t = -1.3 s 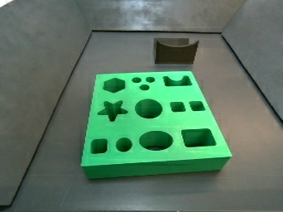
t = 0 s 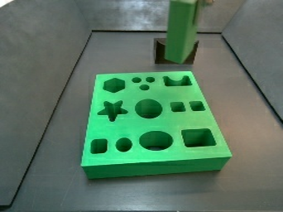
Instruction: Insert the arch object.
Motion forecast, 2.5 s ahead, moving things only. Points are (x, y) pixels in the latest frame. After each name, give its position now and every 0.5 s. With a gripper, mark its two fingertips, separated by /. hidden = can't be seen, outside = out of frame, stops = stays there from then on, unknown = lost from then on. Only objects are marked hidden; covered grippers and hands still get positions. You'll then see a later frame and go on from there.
green arch peg: (182, 29) (185, 37) (185, 43) (185, 52) (183, 61) (182, 65)
robot gripper: (197, 24)/(177, 21) (198, 36)/(183, 29) (196, 44)/(184, 35) (192, 54)/(185, 44) (188, 63)/(184, 52) (185, 67)/(182, 56)

